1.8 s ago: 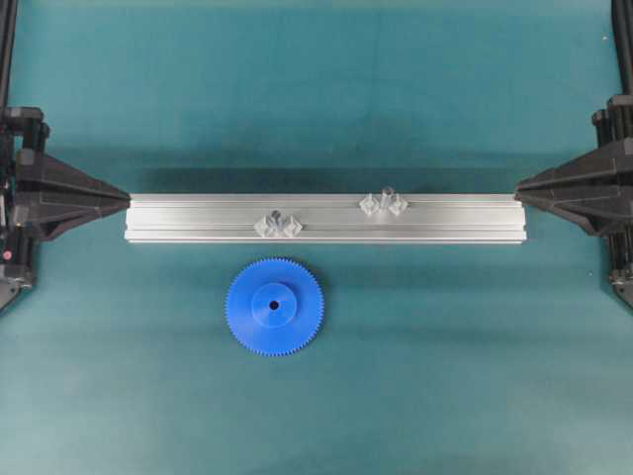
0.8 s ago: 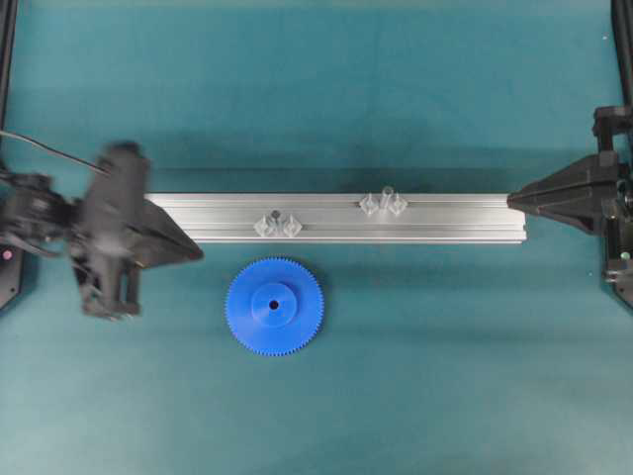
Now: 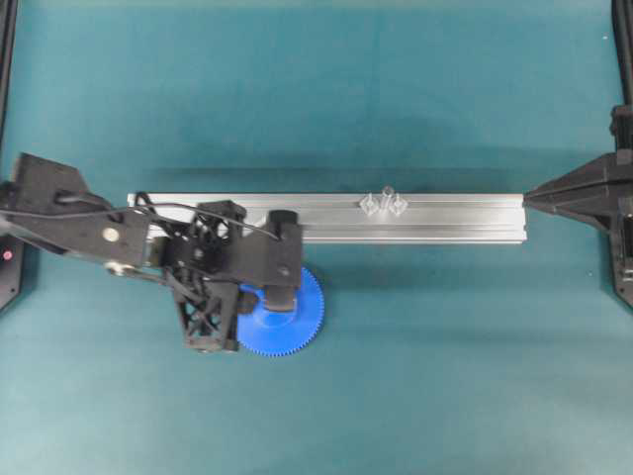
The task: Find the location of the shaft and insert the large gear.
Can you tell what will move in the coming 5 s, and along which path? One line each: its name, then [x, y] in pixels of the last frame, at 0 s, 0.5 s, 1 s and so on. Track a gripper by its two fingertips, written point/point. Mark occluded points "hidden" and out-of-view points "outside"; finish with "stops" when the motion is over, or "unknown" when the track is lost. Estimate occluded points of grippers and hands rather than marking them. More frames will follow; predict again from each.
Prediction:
large blue gear: [274, 307] [274, 307] [274, 307] [274, 307] [274, 307] [274, 307] [274, 308] [279, 308] [317, 268] [364, 223] [386, 206]
robot's left gripper: [275, 287]/[273, 308] [295, 275]/[290, 340] [300, 282]/[297, 346] [298, 286]/[295, 349] [293, 286]/[290, 349] [289, 287]/[286, 350] [292, 294]/[289, 342] [312, 289]/[308, 340] [342, 246]/[333, 301] [390, 185]/[382, 240] [415, 177]/[406, 229]
robot's right gripper: [528, 195]/[528, 194] [535, 197]/[534, 196] [539, 199]/[539, 197] [541, 199]/[541, 197] [542, 199]/[542, 197] [542, 199]/[542, 197] [542, 199]/[542, 198] [541, 200]/[541, 198] [543, 201]/[543, 199] stops

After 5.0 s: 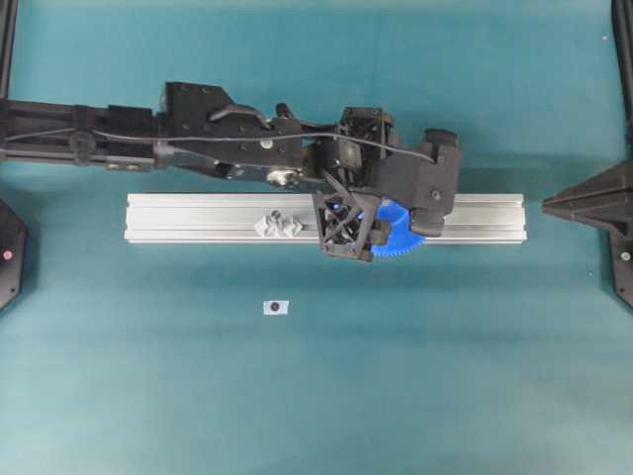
large blue gear: [386, 206] [394, 200] [393, 194] [392, 190] [392, 191] [389, 194] [386, 199] stops
robot's left gripper: [415, 177]/[406, 229] [422, 170]/[415, 222] [413, 148]/[406, 200] [411, 149]/[405, 200] [408, 149]/[404, 200] [410, 140]/[405, 206] [418, 146]/[413, 212] [417, 146]/[414, 212] [417, 147]/[414, 212] [410, 152]/[408, 217] [398, 155]/[399, 222]

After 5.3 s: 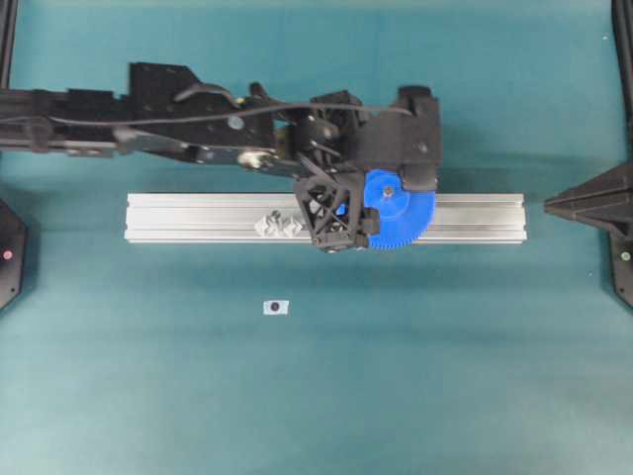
robot's left gripper: [390, 157]/[393, 226] [369, 149]/[376, 219] [345, 144]/[359, 212] [310, 137]/[323, 206] [287, 145]/[296, 216] [262, 144]/[268, 216] [250, 144]/[256, 216] stops

